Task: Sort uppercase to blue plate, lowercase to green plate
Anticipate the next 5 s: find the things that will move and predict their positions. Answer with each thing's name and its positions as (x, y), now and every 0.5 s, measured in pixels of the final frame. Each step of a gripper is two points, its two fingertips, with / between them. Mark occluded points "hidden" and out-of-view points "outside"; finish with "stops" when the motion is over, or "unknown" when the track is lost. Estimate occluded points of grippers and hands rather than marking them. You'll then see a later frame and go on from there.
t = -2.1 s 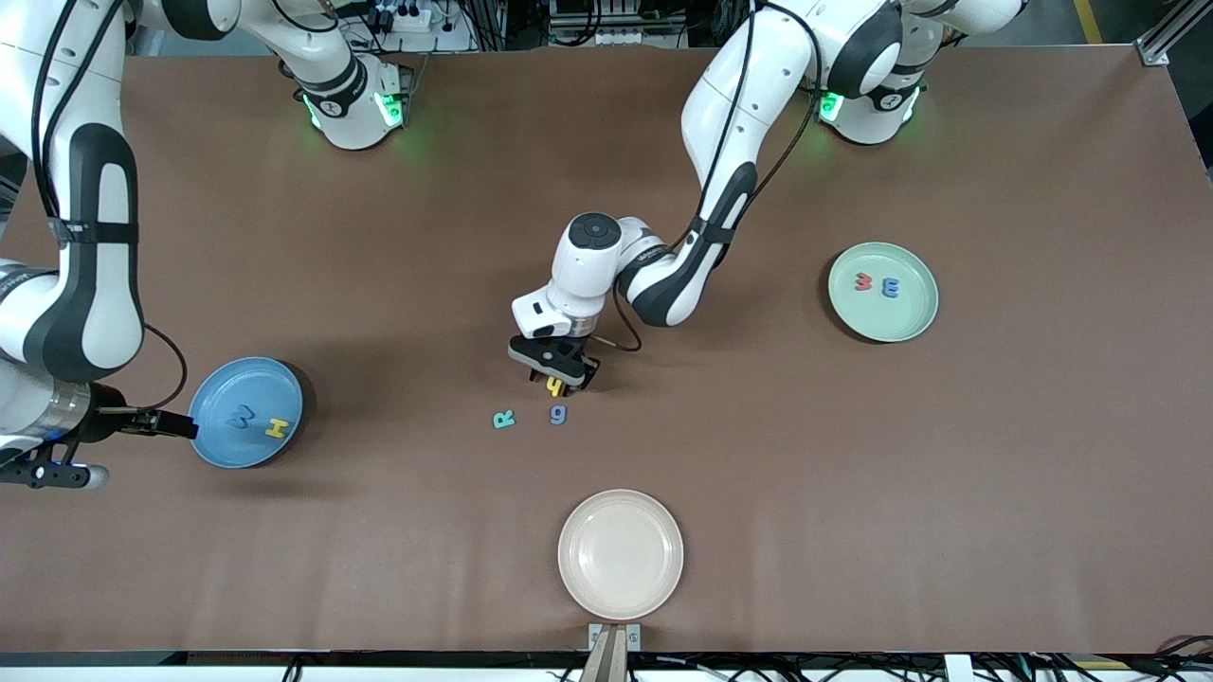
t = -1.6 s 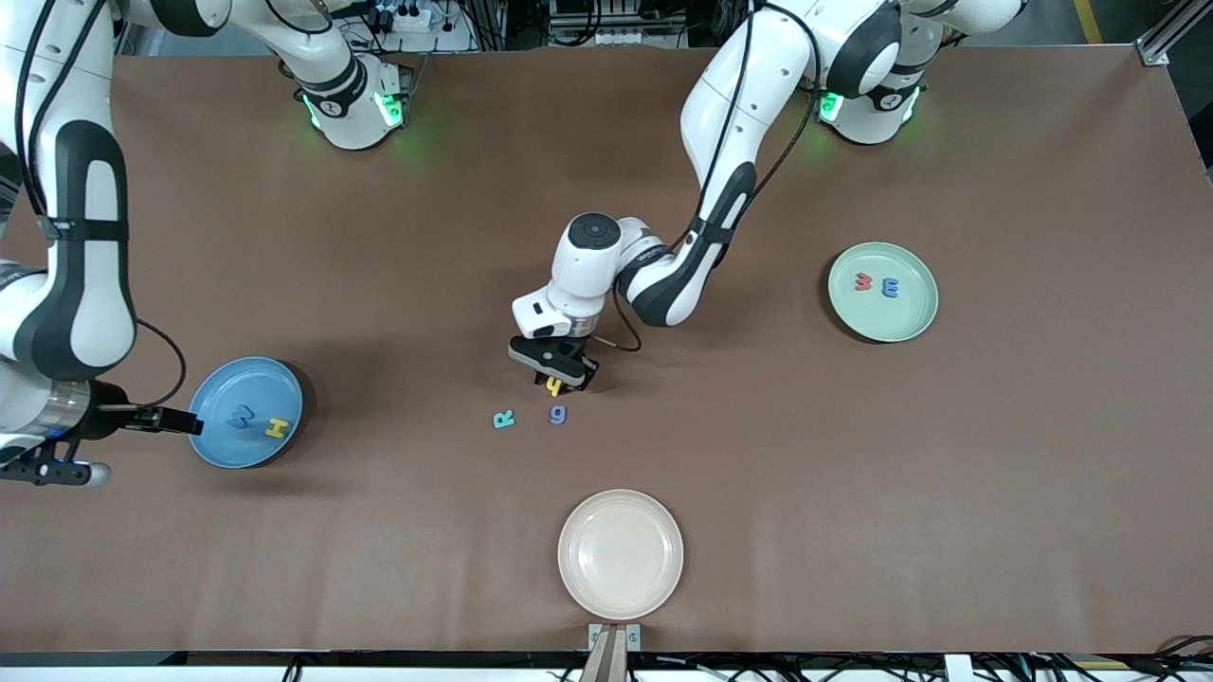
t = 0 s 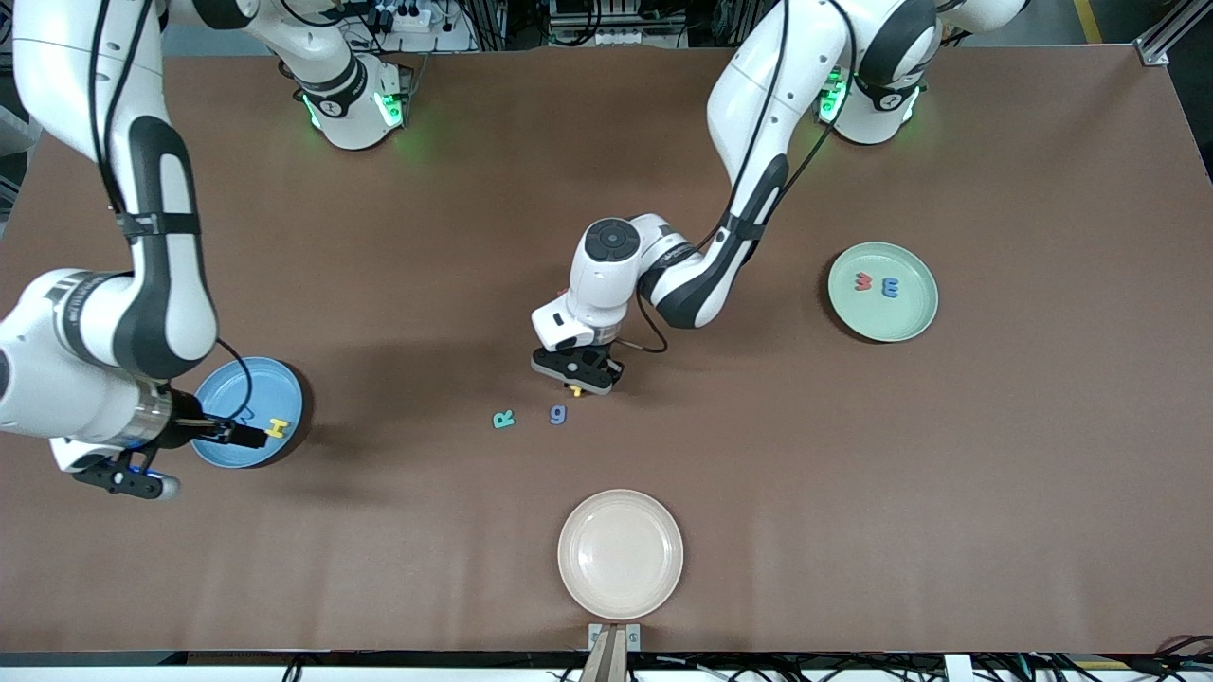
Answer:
yellow letter k: (576, 388) (605, 368) hidden hidden hidden hidden hidden hidden hidden (868, 265) (868, 265)
robot's left gripper: (567, 385)/(582, 390) (597, 361)/(612, 367) (676, 350)/(690, 357) (763, 335)/(776, 344) (850, 296)/(862, 307) (882, 272)/(892, 283) (875, 268)/(885, 278) (873, 265)/(886, 278) (871, 263)/(900, 290) (852, 295)/(888, 319) (812, 318)/(851, 336)
robot's right gripper: (211, 427)/(261, 440) (282, 437)/(332, 451) (359, 439)/(403, 465) (406, 427)/(437, 466) (460, 421)/(481, 467) (486, 413)/(498, 462) (508, 401)/(520, 448) (492, 405)/(501, 453) stops

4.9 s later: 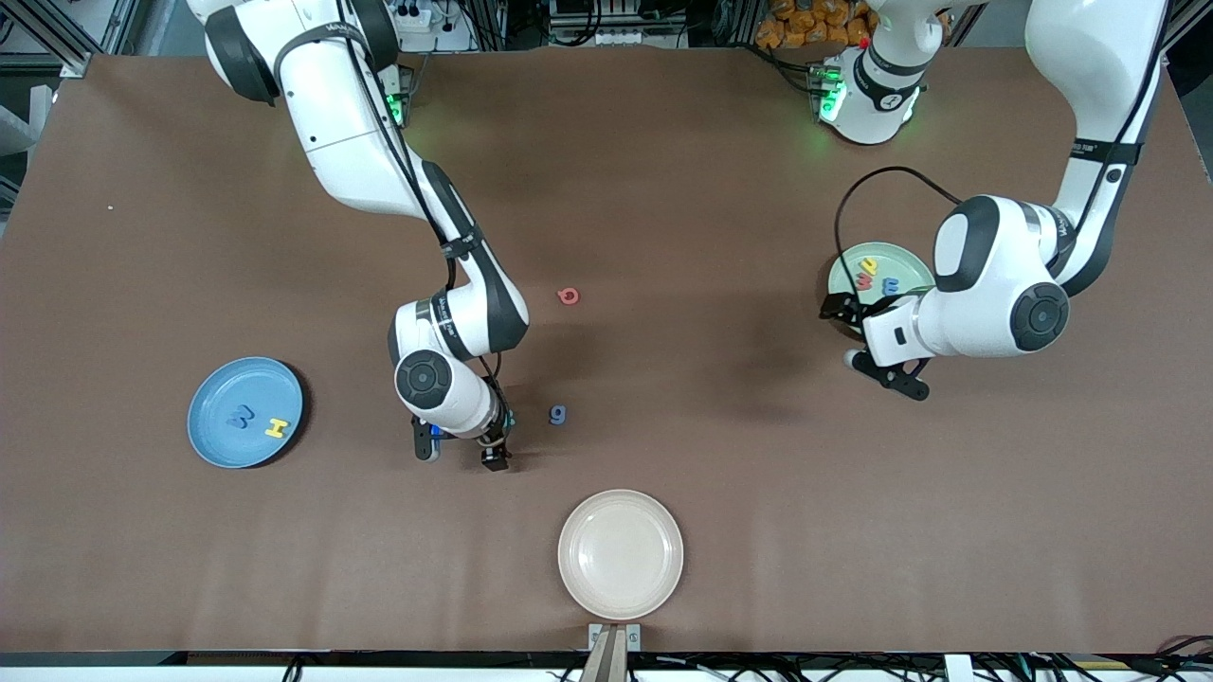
teal letter R: (504, 419) (504, 419) (506, 424) hidden (379, 454) (328, 449) hidden hidden hidden (263, 400) (263, 400)
robot's left gripper: (825, 314)/(863, 334) (779, 338)/(822, 353) (727, 379)/(775, 387) (659, 410)/(705, 418) (601, 410)/(643, 423) (572, 391)/(612, 407) (569, 406)/(608, 425) (544, 397)/(581, 419) (539, 399)/(573, 421) (535, 402)/(563, 421) (541, 413)/(570, 432)
robot's right gripper: (500, 407)/(505, 455) (504, 410)/(509, 452) (504, 425)/(506, 440) (473, 442)/(476, 457) (372, 452)/(378, 467) (283, 429)/(293, 442) (239, 399)/(249, 411) (225, 387)/(258, 421) stops

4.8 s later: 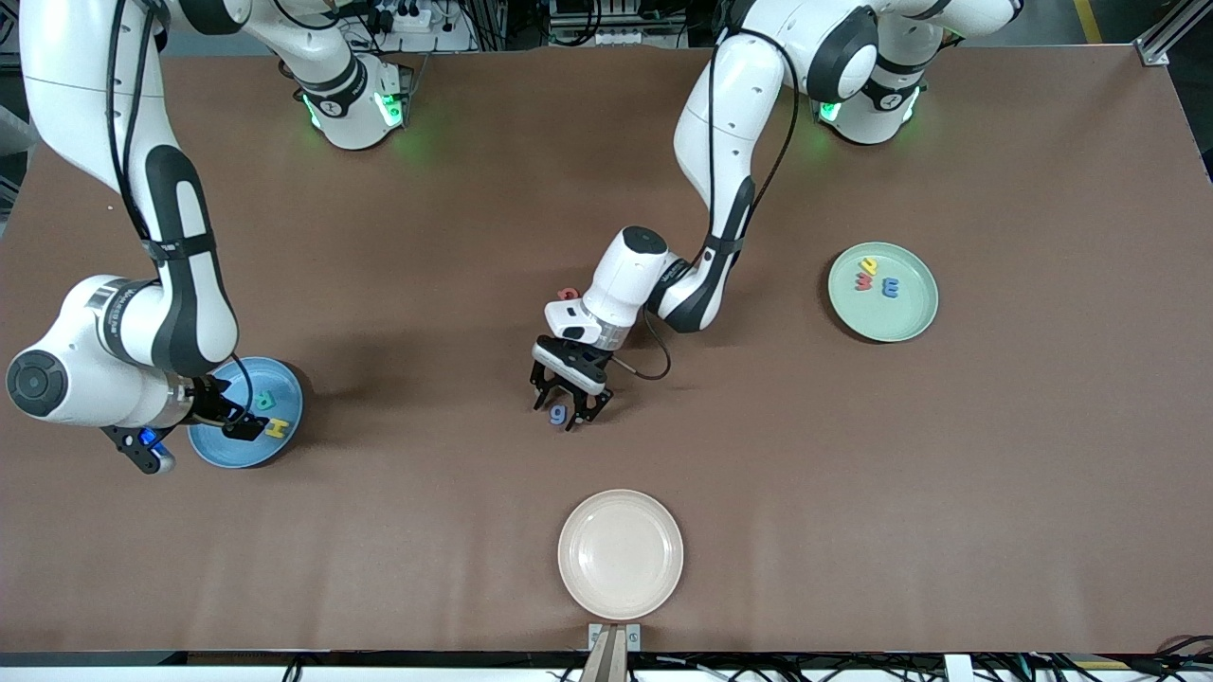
blue letter g: (557, 413) (558, 414) (559, 416) (559, 417) (559, 417) (559, 416) (559, 415) (562, 412) (570, 400) (588, 365) (620, 331)
robot's left gripper: (538, 409)/(567, 429) (542, 414)/(571, 433) (545, 419)/(565, 432) (546, 420)/(565, 432) (546, 420)/(564, 431) (545, 414)/(563, 426) (548, 415)/(563, 424) (550, 414)/(564, 423) (560, 401)/(574, 410) (571, 369)/(585, 377) (616, 328)/(630, 337)
robot's right gripper: (228, 388)/(263, 422) (230, 389)/(265, 422) (230, 389)/(265, 423) (230, 389)/(265, 423) (229, 390)/(264, 423) (229, 390)/(264, 423) (229, 390)/(264, 423) (228, 391)/(264, 424) (229, 392)/(265, 425) (264, 388)/(305, 416) (290, 388)/(336, 409)

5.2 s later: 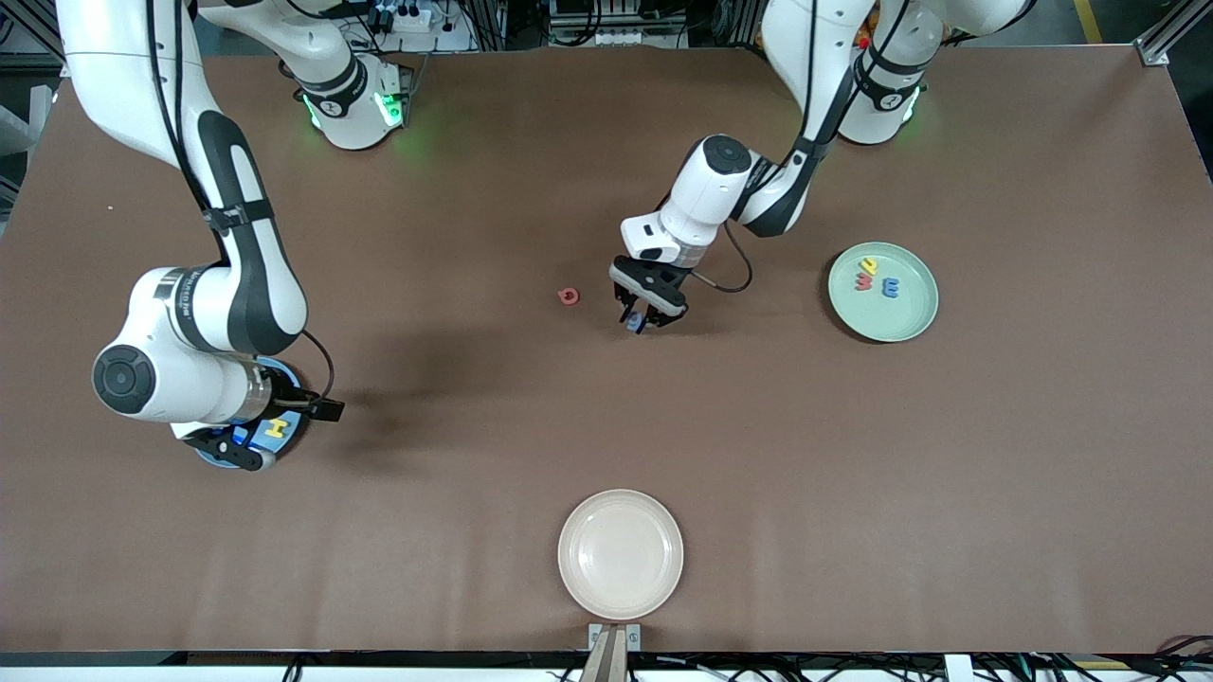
blue letter g: (633, 322) hidden hidden hidden hidden (900, 301) stops
robot's left gripper: (624, 320)/(638, 329) (677, 304)/(691, 314) (768, 301)/(781, 312) (875, 289)/(886, 299) (892, 281)/(905, 292) (897, 300)/(912, 312) (902, 292)/(936, 312) (933, 290)/(983, 299) (1017, 263)/(1076, 270) (1101, 247)/(1166, 250) (1085, 259)/(1163, 260)
robot's right gripper: (292, 389)/(339, 407) (327, 386)/(376, 395) (392, 386)/(444, 382) (464, 367)/(513, 342) (527, 333)/(553, 292) (554, 318)/(569, 277) (560, 317)/(572, 276) (564, 318)/(575, 276) stops

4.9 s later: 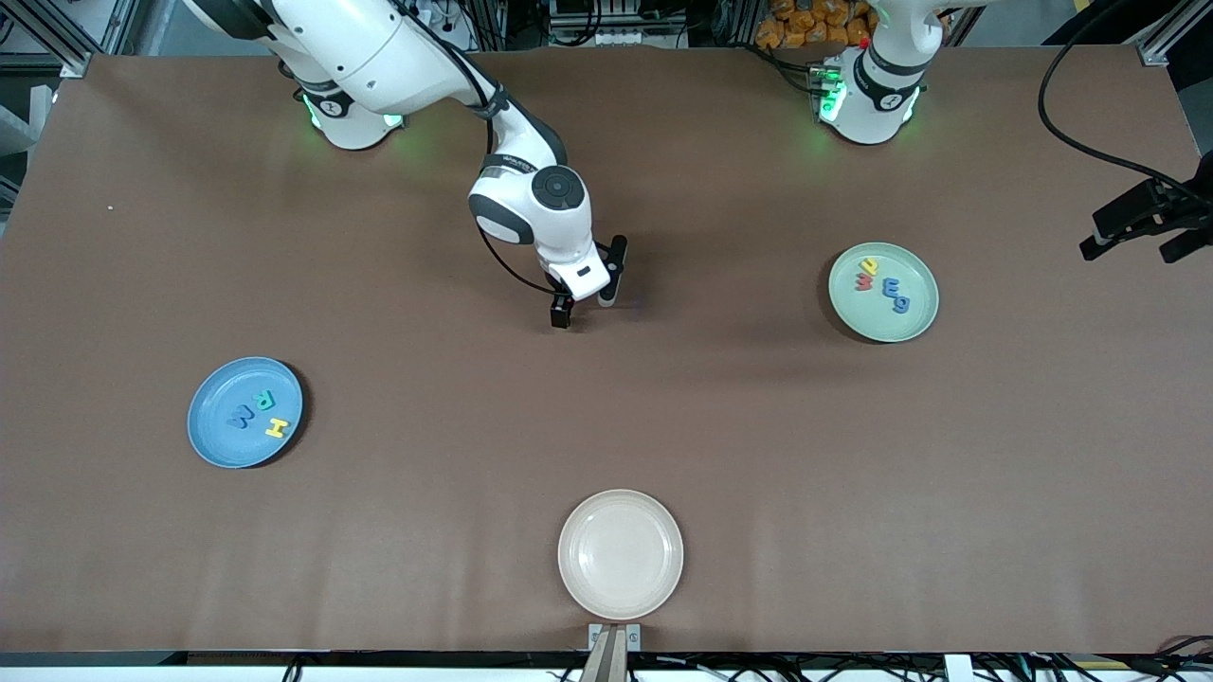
robot's left gripper: (1086, 255)/(1160, 256) (1051, 272)/(1130, 276) (1028, 271)/(1108, 278) (1035, 271)/(1118, 277) (1040, 272)/(1124, 277) (1021, 269)/(1104, 277) (1024, 269)/(1107, 276) (1042, 270)/(1125, 275) stops
robot's right gripper: (564, 323)/(575, 283) (569, 313)/(574, 295) (534, 323)/(540, 307) (400, 366)/(415, 351) (257, 386)/(278, 376) (214, 398)/(236, 391) (185, 411)/(242, 398) (197, 379)/(253, 375) (174, 345)/(235, 343) (99, 322)/(170, 322) (27, 246)/(108, 244)

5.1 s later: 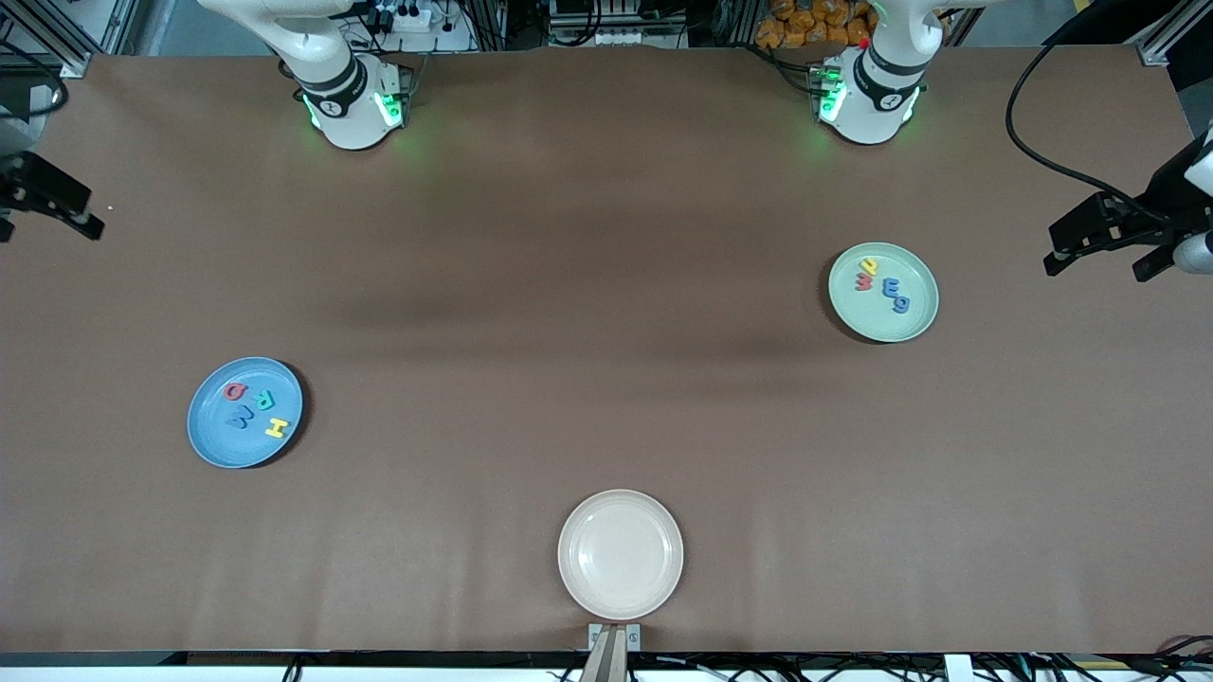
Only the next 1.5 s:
robot's right gripper: (18, 238)/(101, 236) outside/(84, 226) stops

